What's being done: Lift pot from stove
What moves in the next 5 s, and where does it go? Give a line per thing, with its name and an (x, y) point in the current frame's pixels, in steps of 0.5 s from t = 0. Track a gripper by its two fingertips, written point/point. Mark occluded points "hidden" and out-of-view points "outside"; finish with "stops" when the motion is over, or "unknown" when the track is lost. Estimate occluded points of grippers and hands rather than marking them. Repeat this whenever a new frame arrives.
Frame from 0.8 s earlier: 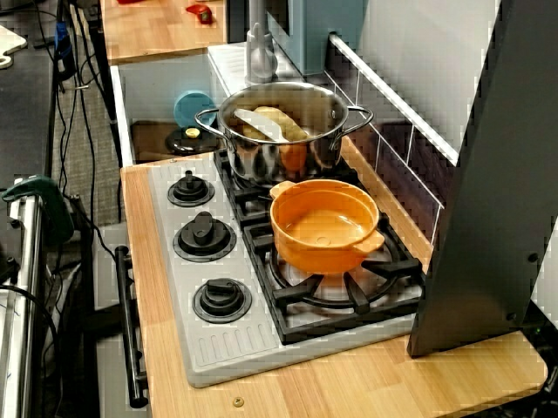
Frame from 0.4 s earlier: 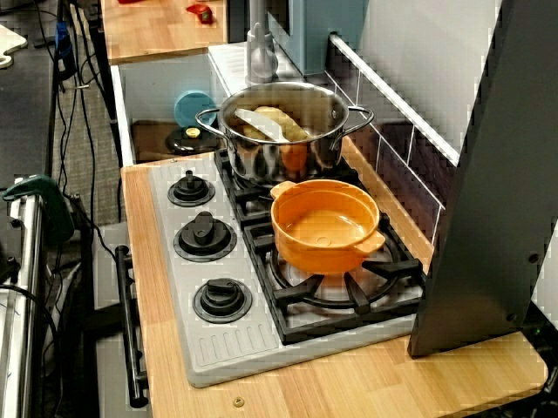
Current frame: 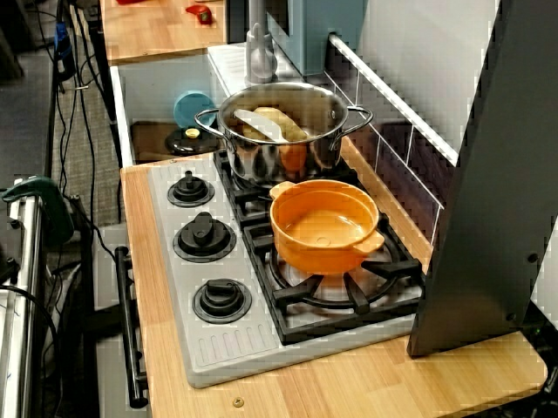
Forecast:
orange pot: (325, 226) (325, 226) (325, 226) (325, 226) (325, 226) (325, 226) (325, 226) (322, 226) (308, 226) (291, 223) (268, 199)
black robot gripper: (14, 77)/(37, 31) (74, 116)/(109, 69) (146, 151)/(187, 105) (233, 183)/(271, 140) (286, 220)/(318, 176) (292, 245)/(319, 199) (282, 271)/(307, 226) (277, 281)/(302, 238) (276, 279)/(292, 248) (267, 275)/(279, 250) (245, 247)/(255, 224)

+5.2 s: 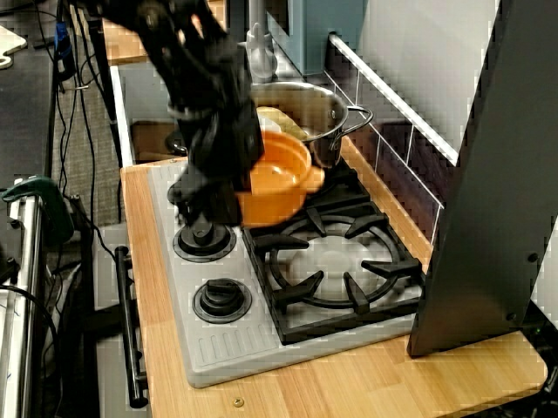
orange pot: (257, 179) (239, 132) (219, 90) (204, 61) (201, 57) (203, 49) (202, 45) (200, 45) stops
black robot gripper: (232, 223)/(242, 199) (211, 174)/(220, 149) (188, 129)/(198, 103) (171, 99)/(180, 73) (167, 96)/(177, 69) (170, 86)/(179, 60) (169, 83)/(179, 57) (167, 83)/(177, 57) (166, 82)/(175, 56) stops

